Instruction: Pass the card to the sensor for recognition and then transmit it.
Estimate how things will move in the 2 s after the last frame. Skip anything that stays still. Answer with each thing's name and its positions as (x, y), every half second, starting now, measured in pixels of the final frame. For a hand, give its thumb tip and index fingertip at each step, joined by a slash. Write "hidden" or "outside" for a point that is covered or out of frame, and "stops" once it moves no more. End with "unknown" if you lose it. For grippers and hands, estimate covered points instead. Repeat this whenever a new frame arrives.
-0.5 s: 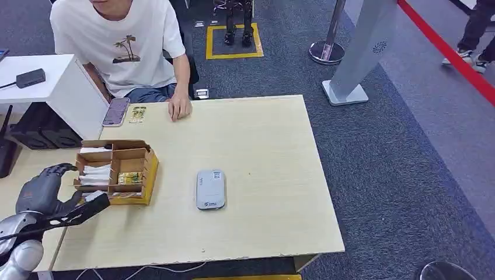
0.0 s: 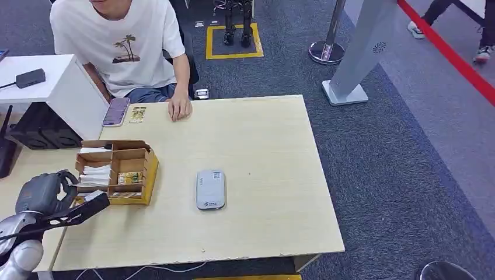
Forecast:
small printed card: (88, 193) (87, 193) (80, 180) (61, 154) (49, 135)
left robot hand: (75, 190)/(77, 183) (74, 189)/(77, 183) (65, 176)/(69, 171) (47, 150)/(52, 145) (34, 131)/(40, 127)

